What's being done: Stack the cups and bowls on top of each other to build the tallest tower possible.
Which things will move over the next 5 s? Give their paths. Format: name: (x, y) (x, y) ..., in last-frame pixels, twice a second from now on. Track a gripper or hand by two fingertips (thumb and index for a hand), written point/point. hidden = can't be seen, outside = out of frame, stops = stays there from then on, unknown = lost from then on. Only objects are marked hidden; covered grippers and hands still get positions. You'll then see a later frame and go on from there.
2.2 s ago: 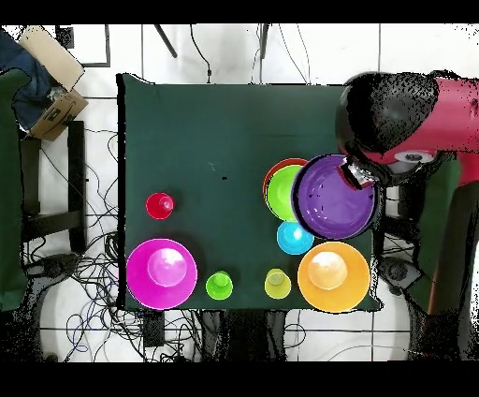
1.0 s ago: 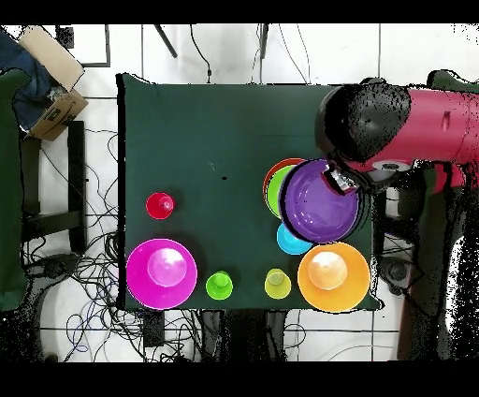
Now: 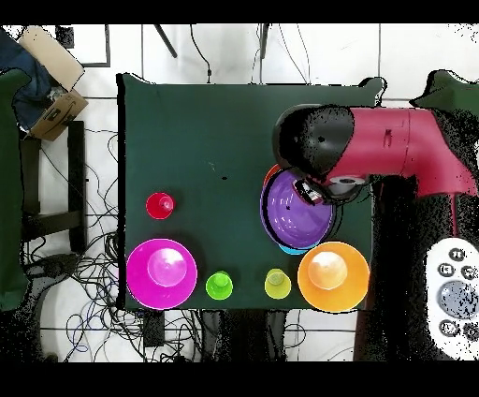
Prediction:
purple bowl: (298, 208) (297, 210) (296, 212) (293, 213) (285, 215) (297, 197) stops
gripper: (328, 190)/(328, 190) (327, 192)/(327, 192) (328, 194)/(328, 194) (324, 197)/(324, 197) (316, 198)/(316, 198) (309, 202)/(323, 193) (307, 201)/(325, 192) (310, 202)/(327, 192) (335, 207)/(352, 200) (359, 216)/(376, 211) (356, 220)/(372, 215)

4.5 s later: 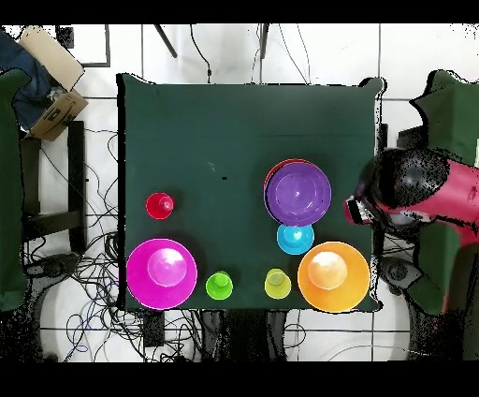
gripper: (359, 215)/(376, 211) (357, 220)/(373, 215) (340, 227)/(355, 222) (339, 227)/(355, 222) (343, 228)/(358, 224) (345, 229)/(360, 225) (347, 230)/(363, 226) (347, 230)/(362, 226) (345, 233)/(360, 229) stops

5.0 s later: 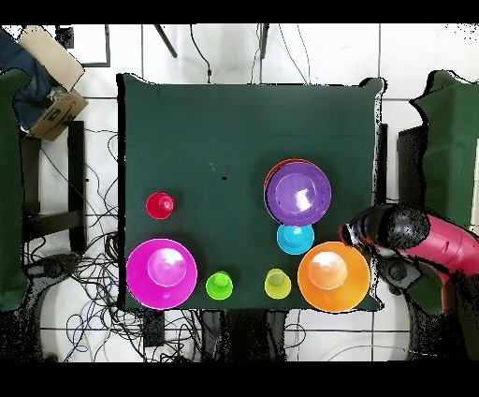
gripper: (346, 232)/(360, 228) (347, 225)/(361, 221) (344, 224)/(358, 220) (342, 227)/(355, 223) (342, 228)/(356, 223) (338, 227)/(351, 222) (340, 235)/(353, 230) (347, 230)/(361, 225) (349, 217)/(363, 212) (340, 208)/(354, 203) (347, 240)/(361, 235)

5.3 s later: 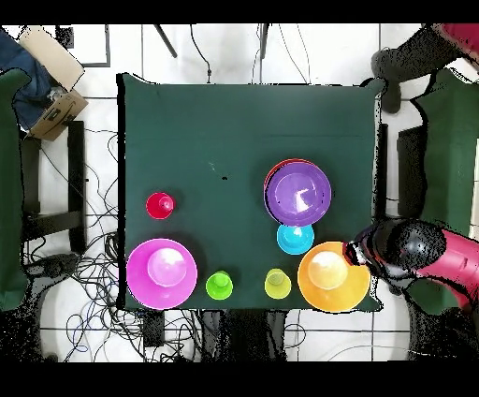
gripper: (350, 251)/(365, 247) (355, 258)/(369, 254) (354, 265)/(368, 261) (352, 269)/(366, 265) (352, 276)/(365, 273) (349, 279)/(362, 276) (347, 277)/(360, 274) (350, 278)/(363, 274) (353, 273)/(365, 269) (357, 267)/(370, 263) (366, 266)/(379, 262)

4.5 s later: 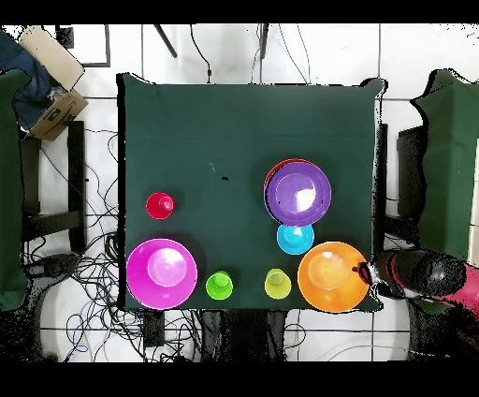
human hand: outside outside outside outside outside outside (352, 64)/(358, 70) (372, 141)/(375, 153) (372, 115)/(376, 127) outside outside
gripper: (357, 267)/(369, 263) (364, 265)/(377, 261) (371, 263)/(384, 259) (373, 251)/(387, 246) (366, 253)/(379, 247) (369, 256)/(383, 250) (361, 255)/(375, 249) (352, 254)/(365, 248) (337, 259)/(348, 254) stops

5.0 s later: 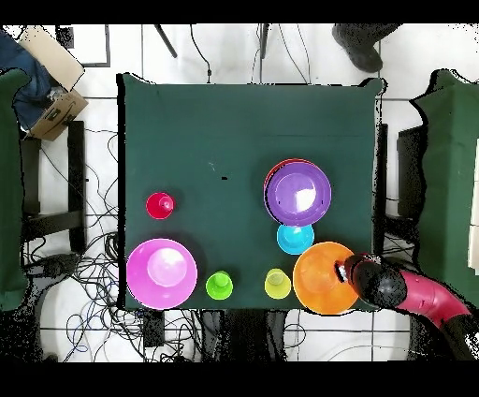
orange bowl: (327, 278) (326, 277) (325, 276) (324, 274) (321, 278) (323, 276) (327, 272) (330, 266) (332, 260) (332, 257) (335, 257)
yellow cup: (278, 283) (278, 283) (277, 283) (277, 283) (258, 288) (251, 298) stops
gripper: (338, 260)/(349, 256) (337, 262)/(349, 258) (339, 267)/(350, 262) (340, 268)/(351, 263) (348, 266)/(348, 266) (350, 261)/(350, 261) (356, 259)/(356, 259) (362, 257)/(362, 257) (365, 251)/(365, 251) (364, 246)/(364, 246) (371, 248)/(371, 248)

